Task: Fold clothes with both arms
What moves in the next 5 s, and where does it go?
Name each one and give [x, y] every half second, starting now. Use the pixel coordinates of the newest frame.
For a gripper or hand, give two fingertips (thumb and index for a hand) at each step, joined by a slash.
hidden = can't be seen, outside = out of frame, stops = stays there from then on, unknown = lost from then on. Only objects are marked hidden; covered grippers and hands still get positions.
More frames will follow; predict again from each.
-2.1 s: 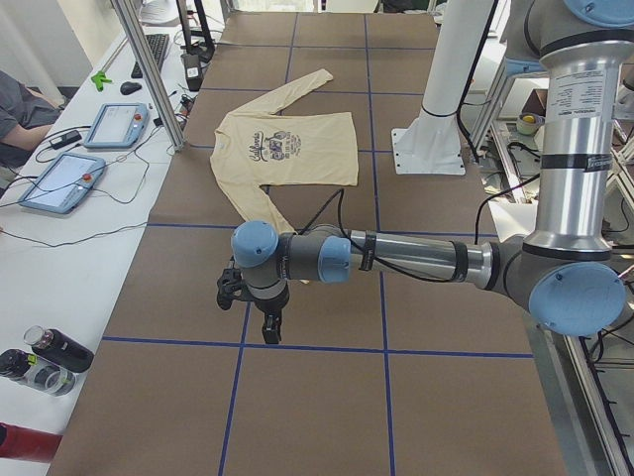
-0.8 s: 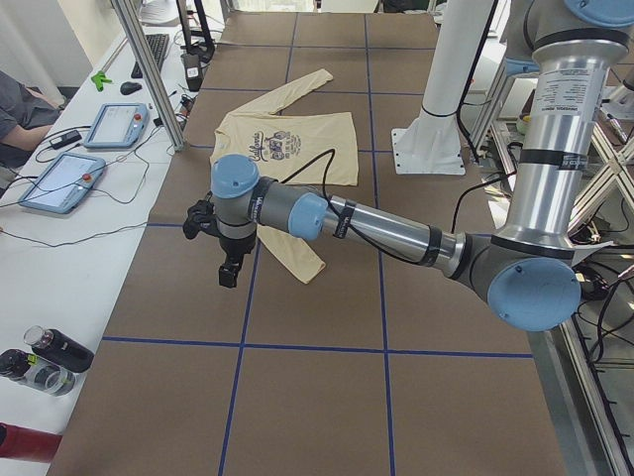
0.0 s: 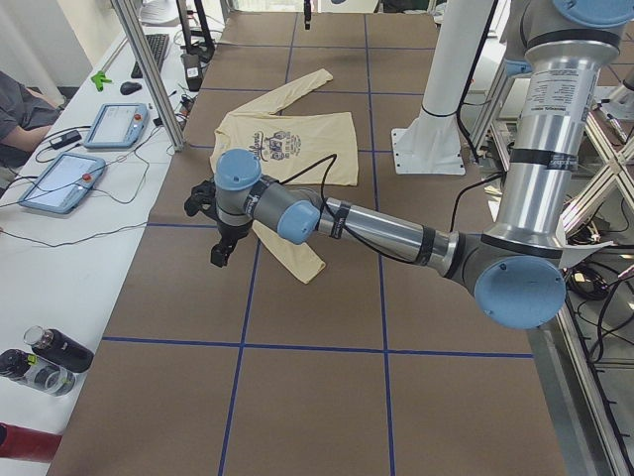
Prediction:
robot's right gripper: [308, 29]/[307, 24] [309, 53]/[309, 47] [315, 65]/[315, 59] [320, 73]/[320, 66] [322, 77]/[322, 69] [322, 77]/[322, 72] [322, 77]/[322, 73] [321, 76]/[321, 75] [320, 73]/[320, 72] [310, 69]/[310, 69] [291, 68]/[291, 68]

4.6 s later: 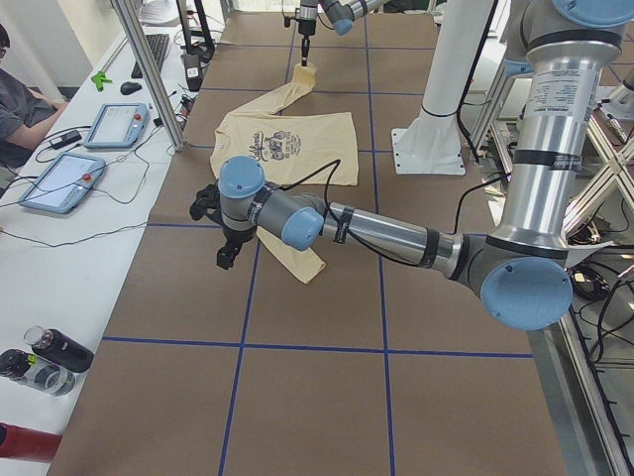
robot's left gripper: [229, 264]/[248, 237] [229, 265]/[248, 238] [230, 266]/[248, 239] [229, 266]/[247, 238] [229, 267]/[247, 239] [229, 269]/[247, 241] [230, 274]/[247, 246] [230, 276]/[247, 247] [229, 277]/[246, 248] [228, 279]/[245, 250] [228, 282]/[245, 253]
robot's right gripper: [306, 68]/[306, 68] [287, 68]/[287, 68] [273, 72]/[273, 72] [266, 73]/[266, 73] [258, 71]/[258, 71] [255, 69]/[255, 69] [250, 66]/[250, 66] [256, 88]/[256, 88] [249, 107]/[249, 107] [250, 128]/[250, 128] [242, 147]/[242, 147]

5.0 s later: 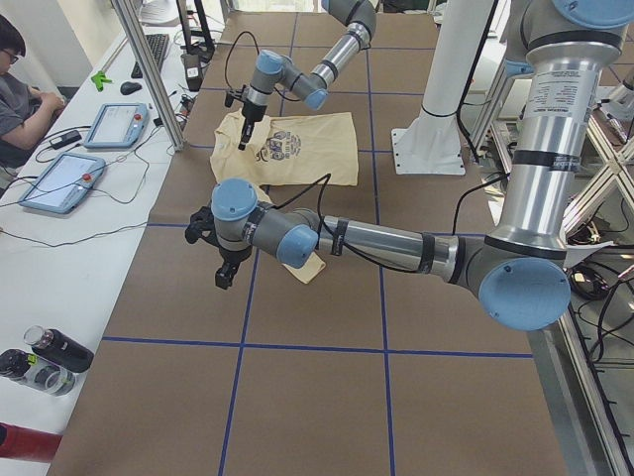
robot's left gripper: [228, 282]/[245, 253] [228, 284]/[245, 255] [227, 282]/[243, 253] [223, 285]/[235, 254] [238, 277]/[244, 248] [274, 261]/[275, 235] [296, 273]/[293, 249] [305, 282]/[302, 258] [309, 284]/[307, 261] stops
robot's right gripper: [242, 148]/[242, 147] [240, 156]/[240, 153] [240, 158]/[241, 147] [242, 157]/[244, 146] [244, 139]/[248, 129] [252, 115]/[257, 106] [265, 98]/[268, 89] [268, 91]/[271, 82] stops

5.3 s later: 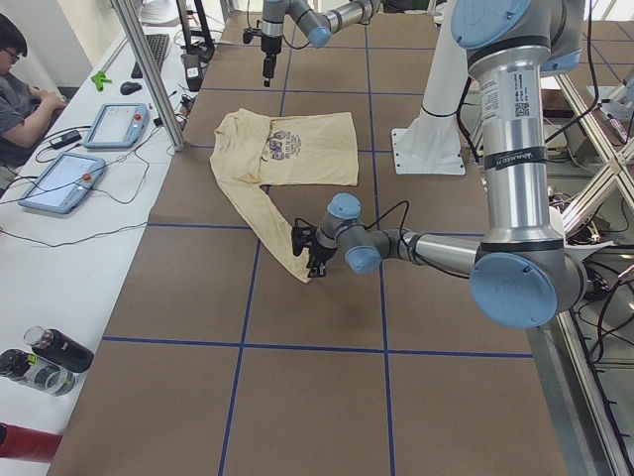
robot's left gripper: [310, 279]/[308, 266] [309, 269]/[309, 269] [311, 259]/[311, 259] [311, 264]/[311, 264] [310, 272]/[309, 265] [311, 277]/[308, 255] [313, 278]/[309, 256] [313, 280]/[310, 258] [313, 281]/[310, 261] [312, 279]/[310, 264] [311, 271]/[310, 268]

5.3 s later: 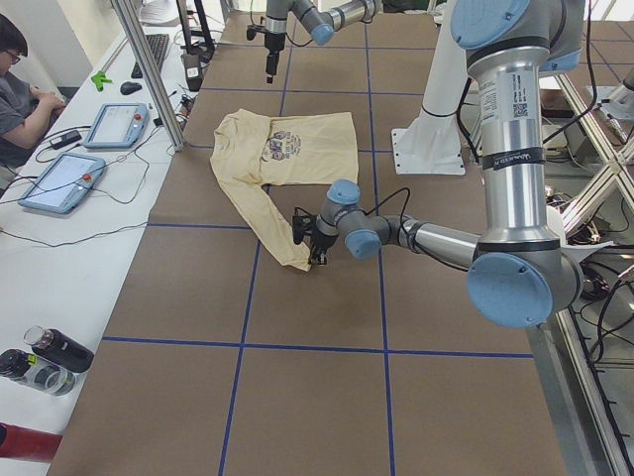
pale yellow long-sleeved shirt: [276, 161] [276, 159] [277, 158] [277, 156] [278, 152] stops
hand on the right: [57, 96]/[65, 105] [57, 96]/[65, 105] [57, 96]/[65, 105] [57, 95]/[65, 104] [56, 93]/[64, 102] [55, 91]/[62, 100] [55, 91]/[62, 100] [55, 92]/[63, 101] [55, 92]/[63, 101] [55, 93]/[63, 102] [45, 84]/[51, 90]
robot's left gripper: [310, 263]/[310, 262] [300, 234]/[300, 233] [268, 191]/[268, 190] [254, 148]/[254, 147] [258, 114]/[257, 113] [264, 81]/[264, 80] [275, 74]/[274, 73] [262, 79]/[262, 78] [249, 86]/[249, 85] [263, 92]/[262, 91] [271, 97]/[271, 96]
robot's right gripper: [270, 84]/[273, 76] [274, 78]/[278, 70] [282, 68]/[286, 61] [289, 65]/[292, 57] [291, 64]/[293, 57] [293, 64]/[296, 56] stops

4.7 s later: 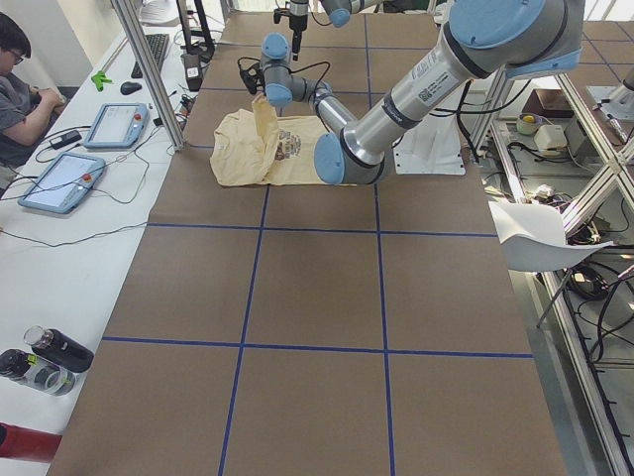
hand on the left: [37, 89]/[44, 92] [42, 91]/[50, 97] [47, 94]/[56, 101] [51, 95]/[60, 105] [51, 95]/[60, 105] [51, 95]/[60, 105] [52, 95]/[61, 105] [59, 96]/[66, 105] [65, 97]/[69, 104] outside outside
hand on the right: [55, 93]/[63, 102] [37, 76]/[41, 79] [18, 59]/[18, 55] [3, 45]/[0, 37] [2, 45]/[0, 36] [2, 45]/[0, 36] [8, 48]/[6, 41] [42, 65]/[45, 66] [71, 78]/[78, 85] [78, 76]/[85, 82] [86, 75]/[92, 78]
robot's left gripper: [267, 95]/[267, 94] [274, 99]/[273, 98] [278, 103]/[277, 102] [282, 105]/[281, 104] [290, 110]/[282, 93] [300, 119]/[290, 98] [313, 139]/[305, 116] [321, 153]/[314, 129] [324, 149]/[317, 125] stops
robot's right gripper: [295, 62]/[297, 53] [295, 62]/[297, 53] [295, 62]/[297, 53] [295, 63]/[297, 54] [294, 64]/[296, 55] [295, 66]/[298, 58] [312, 80]/[315, 73] [333, 97]/[335, 92] [345, 112]/[346, 105] [346, 115]/[348, 107] [346, 117]/[348, 109]

